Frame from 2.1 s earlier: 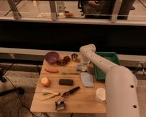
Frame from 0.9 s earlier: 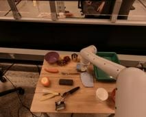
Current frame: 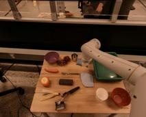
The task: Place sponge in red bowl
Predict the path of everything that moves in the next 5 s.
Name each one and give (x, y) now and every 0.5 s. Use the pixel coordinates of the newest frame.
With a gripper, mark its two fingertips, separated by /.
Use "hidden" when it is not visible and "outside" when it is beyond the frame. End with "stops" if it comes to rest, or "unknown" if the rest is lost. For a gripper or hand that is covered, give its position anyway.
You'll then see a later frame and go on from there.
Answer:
blue sponge: (83, 63) (85, 66) (92, 69) (100, 72) (107, 75) (111, 79) (114, 83) (119, 88) (122, 91) stops
robot's right gripper: (82, 64)/(82, 62) (85, 65)/(85, 64) (91, 71)/(91, 70) (102, 71)/(102, 70) (109, 75)/(109, 73) (112, 80)/(112, 79) (115, 84)/(115, 83) (119, 88)/(119, 86) (125, 92)/(125, 91) (124, 92)/(123, 91) (123, 94)/(122, 88)

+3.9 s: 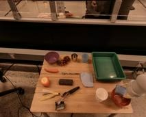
robot's right gripper: (124, 92)/(124, 90) (124, 93)/(124, 91) (123, 94)/(122, 88) (123, 93)/(123, 91) (122, 94)/(122, 90) (122, 94)/(122, 90) (123, 94)/(122, 91) (123, 94)/(122, 91) stops

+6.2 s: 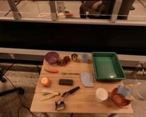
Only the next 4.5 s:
blue sponge: (124, 92) (123, 92) (121, 89) (121, 94) (120, 98) stops
robot's right gripper: (127, 93)/(127, 92) (125, 94)/(125, 93) (123, 96)/(122, 86) (125, 99)/(124, 81) (126, 100)/(125, 81) (125, 98)/(124, 85) (124, 100)/(123, 87) (123, 100)/(122, 89) (123, 97)/(123, 90) (122, 96)/(121, 91)

